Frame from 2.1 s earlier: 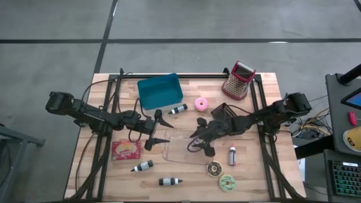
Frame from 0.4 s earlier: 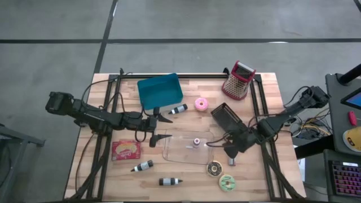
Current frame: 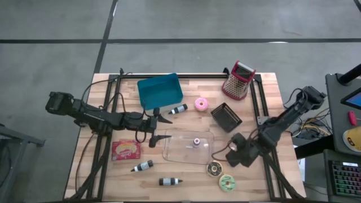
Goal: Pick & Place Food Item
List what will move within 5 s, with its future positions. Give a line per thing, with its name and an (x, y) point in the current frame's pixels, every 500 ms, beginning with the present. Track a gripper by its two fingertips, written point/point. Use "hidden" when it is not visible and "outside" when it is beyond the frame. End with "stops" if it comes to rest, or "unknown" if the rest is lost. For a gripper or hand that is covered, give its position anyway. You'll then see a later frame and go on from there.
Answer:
dark bottle with pink cap: (232, 155) (232, 155) (232, 155) (232, 155) (232, 154) (232, 154) (232, 154) (232, 153) (231, 151) (228, 147) (225, 132)
robot's right gripper: (229, 158)/(235, 154) (232, 162)/(238, 158) (232, 161)/(238, 158) (232, 161)/(238, 158) (227, 160)/(238, 156) (225, 162)/(236, 158) (224, 157)/(234, 153) (226, 156)/(231, 154) (226, 153)/(228, 152) (223, 146)/(225, 146) (222, 133)/(224, 131)

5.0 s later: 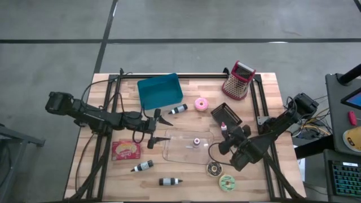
dark bottle with pink cap: (225, 131) (221, 123) (211, 131) (193, 140) (187, 131) (185, 131) (183, 130) stops
robot's left gripper: (173, 126)/(171, 139) (175, 126)/(171, 140) (175, 125)/(171, 139) (174, 126)/(170, 140) (175, 122)/(172, 137) (185, 121)/(183, 135) (185, 122)/(184, 133) (185, 123)/(184, 131) stops
robot's right gripper: (222, 132)/(224, 130) (218, 123)/(221, 121) (211, 130)/(213, 128) (188, 142)/(189, 139) (185, 132)/(185, 129) (180, 133)/(180, 130) (180, 133)/(180, 130) (180, 133)/(180, 130) (180, 133)/(180, 130) (180, 134)/(180, 129) (181, 138)/(180, 127)

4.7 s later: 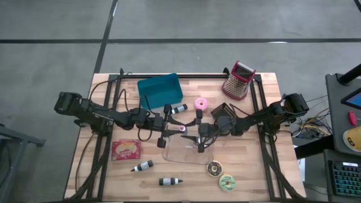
dark bottle with pink cap: (182, 129) (183, 129) (182, 130) (179, 132) (179, 134) (186, 139) stops
robot's left gripper: (185, 125)/(185, 131) (185, 125)/(185, 131) (185, 127)/(184, 132) (183, 129)/(182, 134) (181, 131)/(180, 136) (189, 137)/(189, 141) stops
robot's right gripper: (181, 136)/(180, 128) (181, 137)/(181, 124) (185, 133)/(186, 120) (189, 138)/(189, 126) (192, 138)/(192, 126) (196, 142)/(195, 132) (188, 144)/(187, 135) (187, 144)/(186, 136) (186, 140)/(185, 135) stops

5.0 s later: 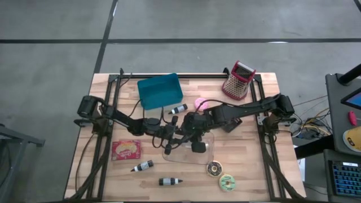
robot's left gripper: (189, 137)/(188, 141) (188, 137)/(188, 142) (189, 137)/(188, 142) (189, 135)/(185, 147) (175, 127)/(173, 139) (172, 124)/(170, 137) (172, 124)/(170, 137) (172, 124)/(170, 137) (172, 123)/(170, 135) (167, 125)/(167, 136) (152, 129)/(152, 140)
robot's right gripper: (186, 140)/(186, 136) (187, 140)/(186, 140) (187, 140)/(187, 140) (190, 141)/(190, 141) (191, 141)/(191, 140) (191, 142)/(191, 141) (191, 143)/(191, 141) (191, 146)/(190, 139) (191, 136)/(190, 127) (192, 129)/(191, 120) (198, 127)/(197, 118)

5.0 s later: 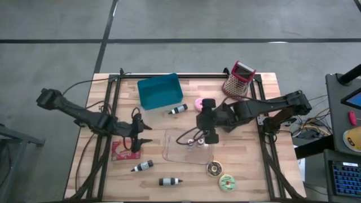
red food box: (126, 150) (126, 150) (126, 150) (126, 150) (129, 148) (141, 142) (148, 136) (151, 134) stops
robot's left gripper: (152, 129)/(152, 140) (135, 136)/(136, 146) (127, 137)/(127, 147) (128, 142)/(128, 152) (130, 140)/(131, 149) (144, 133)/(147, 142) (151, 116)/(155, 125) (152, 120)/(155, 128) (152, 124)/(155, 132) (153, 127)/(155, 134) (154, 128)/(154, 131)
robot's right gripper: (198, 127)/(197, 118) (201, 135)/(200, 125) (202, 138)/(201, 128) (203, 138)/(201, 128) (203, 139)/(201, 129) (203, 139)/(202, 129) (204, 139)/(202, 129) (205, 141)/(203, 132) stops

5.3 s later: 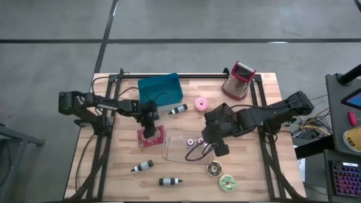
red food box: (151, 136) (151, 133) (153, 126) (156, 119) (158, 111) (161, 99) (162, 87) (161, 88) (159, 90) (157, 94) (157, 95)
robot's left gripper: (154, 131)/(154, 131) (153, 126)/(153, 127) (152, 121)/(152, 121) (154, 113)/(154, 113) (157, 105)/(157, 105) (158, 93)/(158, 93) (160, 80)/(160, 80) (162, 82)/(162, 82) (161, 85)/(161, 85) (160, 89)/(160, 89) (160, 90)/(160, 90)
robot's right gripper: (206, 141)/(203, 132) (205, 142)/(202, 133) (202, 144)/(199, 135) (198, 146)/(195, 137) (192, 145)/(190, 136) (201, 138)/(199, 129) stops

